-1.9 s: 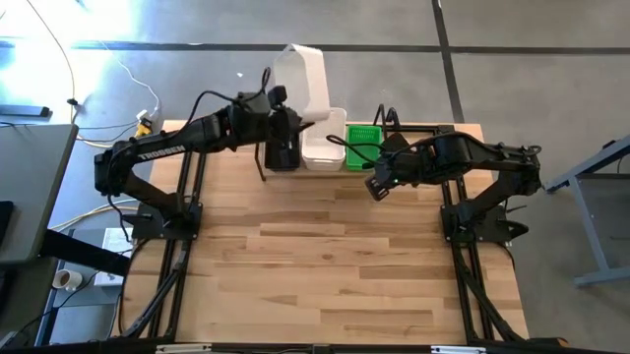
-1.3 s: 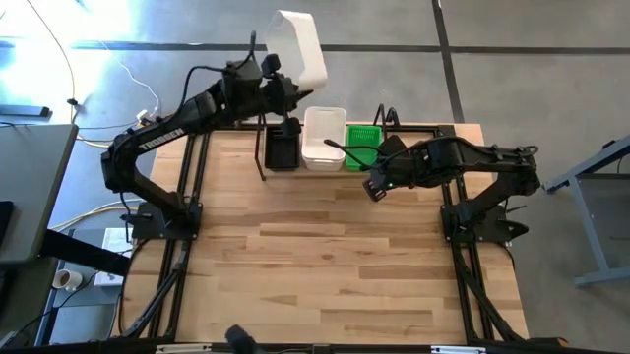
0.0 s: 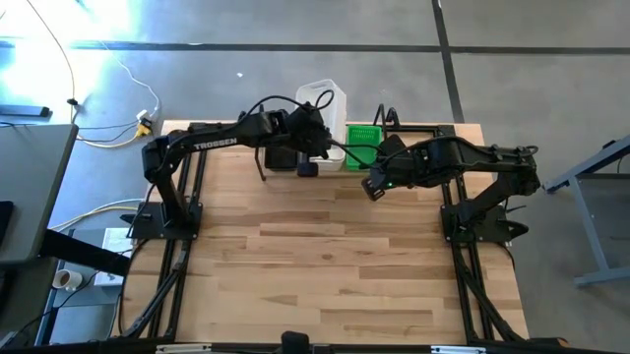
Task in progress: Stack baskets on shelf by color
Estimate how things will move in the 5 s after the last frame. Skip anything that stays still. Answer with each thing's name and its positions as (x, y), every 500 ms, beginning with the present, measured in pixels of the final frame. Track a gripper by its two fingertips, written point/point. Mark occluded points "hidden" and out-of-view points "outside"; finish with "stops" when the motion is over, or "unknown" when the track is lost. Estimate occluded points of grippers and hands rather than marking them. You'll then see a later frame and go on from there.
white plastic basket: (321, 115) (320, 119) (319, 123) (321, 127) stops
robot's left gripper: (325, 147)/(325, 147) (323, 153)/(323, 153) (323, 150)/(323, 151) (325, 148)/(325, 153) (326, 140)/(326, 149) (319, 123)/(318, 132) (292, 119)/(294, 128) (276, 127)/(279, 135) (265, 137)/(269, 145) (264, 143)/(267, 151) (268, 144)/(271, 152)
robot's right gripper: (377, 171)/(383, 167) (377, 171)/(383, 167) (377, 171)/(383, 167) (377, 171)/(383, 167) (377, 171)/(383, 167) (369, 152)/(375, 148) (352, 118)/(361, 111) (342, 83)/(350, 78) (332, 98)/(341, 96) (330, 123)/(340, 121) (335, 129)/(344, 128)

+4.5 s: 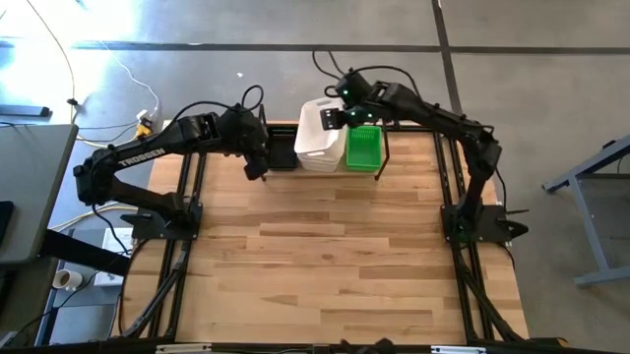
robot's left gripper: (264, 143)/(267, 151) (268, 144)/(271, 152) (268, 144)/(271, 152) (268, 144)/(271, 152) (268, 143)/(271, 152) (268, 143)/(270, 152) (268, 143)/(270, 152) (268, 143)/(270, 152) (261, 144)/(263, 153) (244, 152)/(248, 159) (239, 159)/(242, 166)
robot's right gripper: (331, 122)/(340, 121) (335, 129)/(344, 128) (341, 125)/(343, 125) (341, 126)/(342, 126) (342, 127)/(342, 127) (344, 128)/(344, 128) (345, 127)/(345, 127) (342, 126)/(348, 127) (341, 131)/(347, 129) (340, 140)/(346, 136) (345, 132)/(351, 129)

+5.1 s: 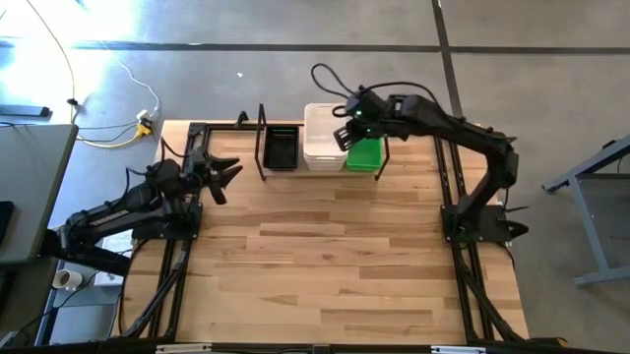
robot's right gripper: (348, 129)/(353, 125) (379, 113)/(385, 109) (426, 114)/(433, 109) (419, 144)/(423, 139) (408, 177)/(409, 171) (403, 201)/(402, 195) (396, 211)/(395, 206) stops

